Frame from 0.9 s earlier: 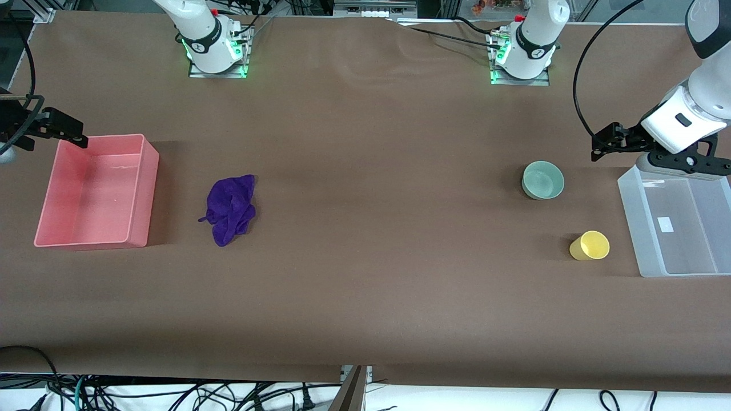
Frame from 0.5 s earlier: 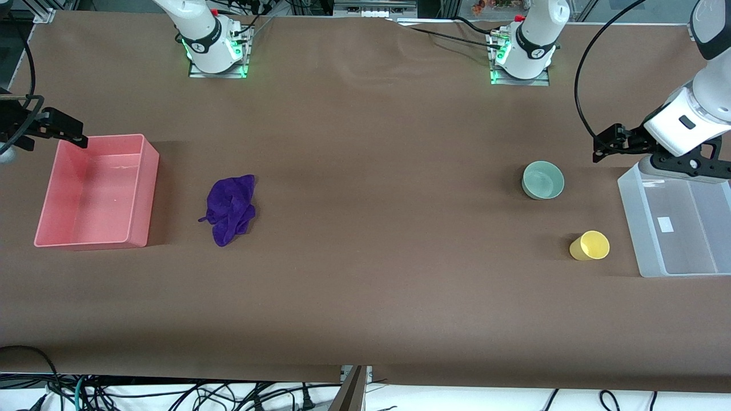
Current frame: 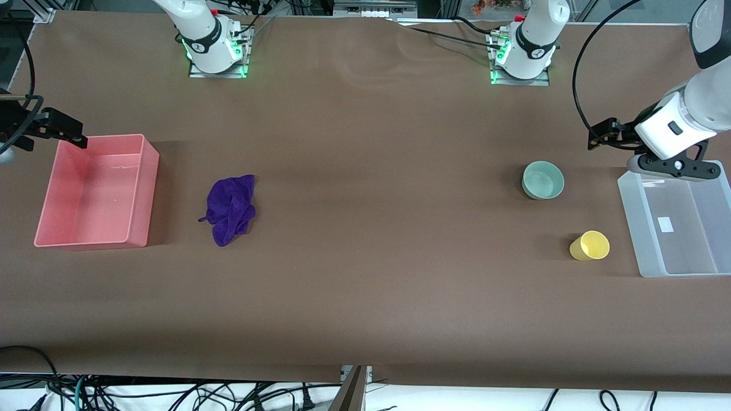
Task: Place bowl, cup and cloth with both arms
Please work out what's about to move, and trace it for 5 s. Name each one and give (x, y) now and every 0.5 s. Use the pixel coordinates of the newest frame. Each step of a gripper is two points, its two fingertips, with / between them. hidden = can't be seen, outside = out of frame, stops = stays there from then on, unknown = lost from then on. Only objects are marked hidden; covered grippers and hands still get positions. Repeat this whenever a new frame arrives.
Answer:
green bowl: (543, 180) (543, 180) (543, 180) (542, 183) (555, 182) (612, 178) (676, 184) (678, 205) (672, 214) hidden hidden
purple cloth: (231, 208) (231, 208) (231, 208) (231, 208) (231, 206) (229, 201) (226, 199) (219, 199) (189, 194) (139, 181) (85, 163)
robot's left gripper: (591, 145)/(633, 152) (586, 163)/(622, 166) (551, 180)/(580, 181) (548, 189)/(558, 189) (562, 189)/(563, 189) (619, 180)/(621, 180) (696, 188)/(697, 189) (689, 218)/(690, 218) (695, 217)/(715, 227) (652, 228)/(686, 246) (596, 241)/(618, 251)
robot's right gripper: (34, 147)/(84, 144) (36, 148)/(85, 145) (102, 190)/(142, 185) (178, 230)/(212, 222) (207, 233)/(236, 227) (209, 222)/(237, 216) (210, 221)/(217, 220) (191, 214)/(191, 214) (162, 185)/(163, 185) (71, 130)/(72, 130) outside

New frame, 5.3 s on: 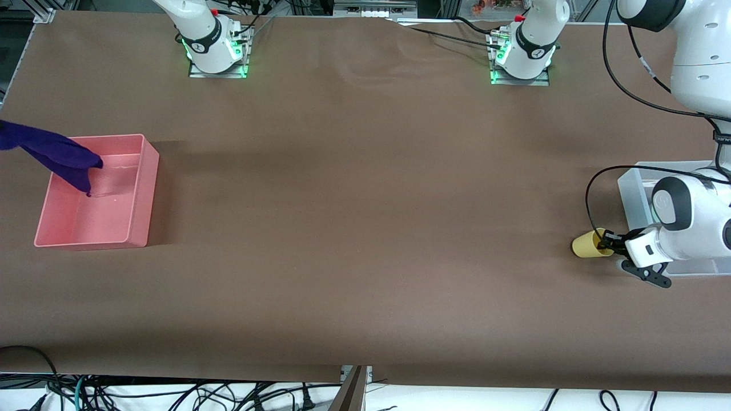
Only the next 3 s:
yellow cup: (593, 243) (625, 227) (657, 211) (680, 200) (673, 206) stops
purple cloth: (55, 153) (77, 167) (98, 182) (115, 193) stops
robot's left gripper: (599, 245)/(608, 249) (624, 234)/(625, 234) (706, 196)/(707, 196) (691, 205)/(692, 206) (689, 196)/(708, 206) (654, 186)/(690, 199) (623, 177)/(664, 188)
robot's right gripper: outside/(1, 125) (29, 149)/(44, 143) (52, 164)/(96, 152) (40, 161)/(87, 149) (50, 143)/(96, 139) stops

